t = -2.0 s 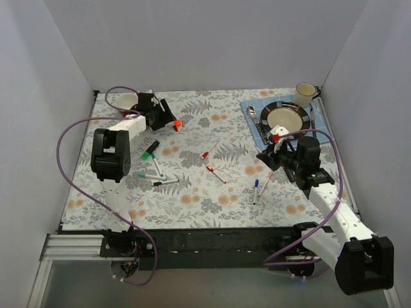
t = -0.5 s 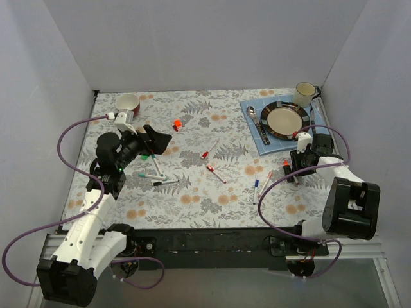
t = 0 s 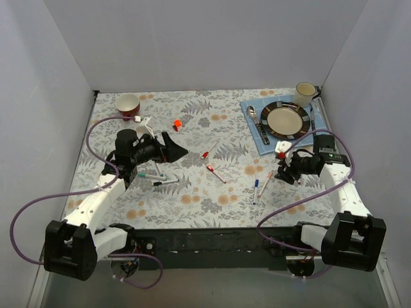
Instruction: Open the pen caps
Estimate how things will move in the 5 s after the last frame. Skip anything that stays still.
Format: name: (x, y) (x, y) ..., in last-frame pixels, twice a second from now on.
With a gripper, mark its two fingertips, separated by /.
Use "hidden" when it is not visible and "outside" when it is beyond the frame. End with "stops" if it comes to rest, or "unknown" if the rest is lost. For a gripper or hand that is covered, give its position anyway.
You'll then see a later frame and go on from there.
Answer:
white pen with peach tip: (265, 185) (265, 185) (265, 185) (266, 185) (269, 185) (270, 185) (267, 182) (264, 177) (256, 177) (250, 177) (250, 178)
peach pen cap: (270, 175) (270, 175) hidden hidden hidden hidden hidden (259, 169) (250, 169) (244, 169) (245, 169)
robot's left gripper: (174, 151)/(188, 151) (181, 160)/(195, 161) (187, 166)/(202, 168) (186, 164)/(201, 167) (185, 163)/(200, 167) (184, 164)/(200, 167) (185, 164)/(200, 168) (200, 171)/(210, 169) (232, 166)/(242, 163) (243, 161)/(250, 161) (249, 163)/(252, 164)
robot's right gripper: (275, 176)/(278, 164) (267, 176)/(267, 168) (262, 179)/(271, 174) (264, 184)/(271, 181) (262, 182)/(267, 180) (265, 180)/(271, 176) (268, 185)/(269, 184) (265, 177)/(265, 177) (249, 174)/(249, 174) stops

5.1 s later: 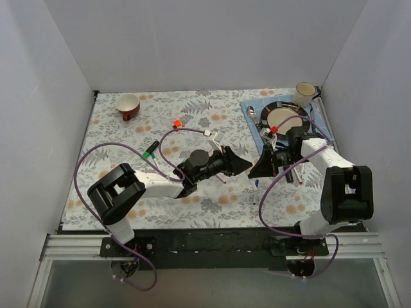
white pen with peach tip: (250, 178) (251, 176) (251, 173) (248, 168) (246, 167) (246, 174) (253, 164) (260, 164) (268, 161) (284, 165) (296, 175)
peach pen cap: (245, 169) (246, 167) (246, 162) (244, 153) (243, 151) hidden hidden (178, 128) stops
robot's left gripper: (249, 163)/(252, 163) (249, 160)/(251, 161) (250, 156)/(251, 157) (243, 148)/(245, 148) (241, 144)/(242, 145) (192, 84)/(194, 83) (177, 108)/(179, 107) (175, 125)/(178, 124) (171, 124)/(180, 121) (149, 110)/(169, 108) (145, 135)/(165, 135)
robot's right gripper: (248, 174)/(248, 174) (248, 178)/(247, 173) (246, 177)/(246, 175) (242, 173)/(242, 173) (241, 170)/(240, 169) (242, 182)/(242, 181) (252, 170)/(252, 170) (256, 168)/(256, 167) (264, 165)/(265, 164) (283, 169)/(284, 169) (295, 175)/(297, 174)

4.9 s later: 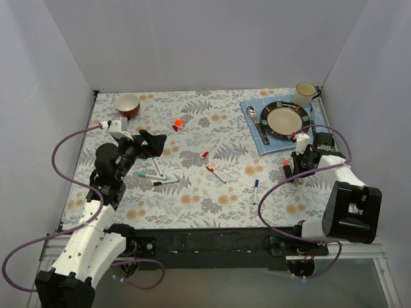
white pen with red tip: (216, 174) (216, 174) (216, 174) (216, 174) (216, 174) (216, 174) (216, 174) (216, 175) (213, 180) (226, 174) (242, 167)
red pen cap: (210, 168) (210, 168) (210, 168) (210, 168) (210, 168) (210, 168) (210, 168) (210, 169) (209, 172) (224, 166) (239, 158)
robot's left gripper: (145, 135)/(165, 135) (147, 135)/(167, 135) (171, 153)/(186, 151) (197, 173)/(207, 166) (207, 164)/(215, 159) (203, 169)/(212, 165) (206, 168)/(213, 164) (205, 169)/(210, 166) (204, 171)/(206, 170) (225, 162)/(227, 161) (246, 150)/(248, 149)
robot's right gripper: (295, 174)/(296, 174) (294, 176)/(299, 174) (274, 160)/(278, 154) (260, 170)/(263, 163) (261, 169)/(264, 162) (261, 169)/(265, 162) (262, 169)/(265, 161) (262, 169)/(265, 161) (259, 172)/(262, 164) (248, 178)/(250, 170) (242, 170)/(246, 167)

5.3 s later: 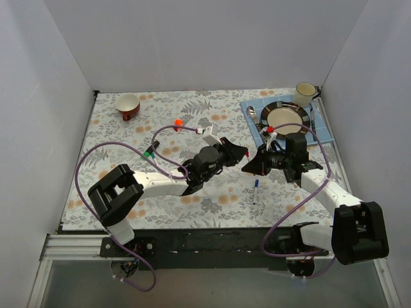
white pen with red tip: (250, 163) (250, 160) (249, 162) (248, 164) (242, 158) (235, 152) (230, 149) (231, 155) (244, 169) (251, 167) (254, 165)
red pen cap: (247, 153) (246, 151) (245, 153) (244, 156) (237, 149) (229, 143) (223, 141) (202, 122) (172, 102) (170, 115) (181, 132)
robot's left gripper: (245, 149)/(247, 148) (243, 153)/(250, 152) (245, 152)/(249, 151) (243, 150)/(245, 149) (233, 138)/(235, 138) (225, 137)/(227, 136) (219, 134)/(221, 133) (208, 124)/(209, 123) (148, 73)/(150, 71) (169, 114)/(171, 112) (180, 135)/(185, 132)
robot's right gripper: (242, 167)/(243, 167) (242, 168)/(243, 168) (241, 170)/(241, 170) (240, 170)/(240, 170) (233, 158)/(234, 158) (229, 155)/(229, 155) (225, 152)/(225, 152) (223, 153)/(224, 152) (233, 186)/(233, 186) (246, 170)/(246, 170) (248, 169)/(249, 169)

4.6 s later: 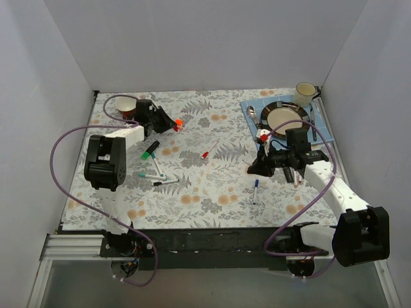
white pen with red tip: (252, 167) (255, 164) (279, 164) (296, 174) (278, 183) (258, 189) (258, 189) (258, 189) (258, 189) (259, 189) (264, 190)
red pen cap: (176, 128) (183, 133) stops
robot's left gripper: (175, 126)/(177, 124) (178, 133)/(186, 129) (159, 108)/(178, 103) (153, 133)/(172, 132) (153, 130)/(172, 131) (156, 132)/(175, 133) (160, 136)/(178, 136) (161, 139)/(179, 138) stops
robot's right gripper: (247, 170)/(247, 169) (250, 168)/(250, 167) (274, 165)/(274, 164) (290, 167)/(290, 167) (293, 172)/(297, 171) (285, 169)/(288, 167) (255, 179)/(257, 175) (250, 188)/(252, 184) (253, 192)/(255, 188) (254, 192)/(257, 188) (249, 192)/(254, 186)

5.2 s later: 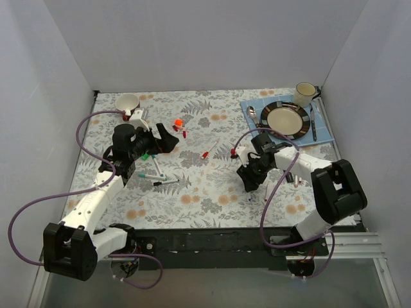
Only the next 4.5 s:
white pen with blue tip: (250, 189) (246, 186) (242, 188) (236, 189) (235, 186) (240, 182) (239, 180) (238, 177) (246, 175) (264, 165)
blue pen cap: hidden hidden (234, 184) (227, 185) (228, 181) (233, 176) (233, 174) (224, 161) (178, 112) (179, 133)
robot's left gripper: (160, 140)/(178, 139) (161, 141)/(179, 140) (191, 177)/(202, 169) (220, 177)/(226, 171) (229, 173)/(234, 169) (233, 172)/(236, 170) (233, 169)/(235, 168) (226, 159)/(227, 158) (177, 106)/(179, 105) (177, 131)/(180, 129)
robot's right gripper: (246, 191)/(250, 184) (242, 185)/(243, 184) (239, 188)/(239, 188) (232, 190)/(232, 190) (232, 185)/(232, 185) (235, 179)/(235, 179) (234, 183)/(236, 177) (230, 175)/(230, 175) (240, 175)/(240, 175) (258, 164)/(258, 164)

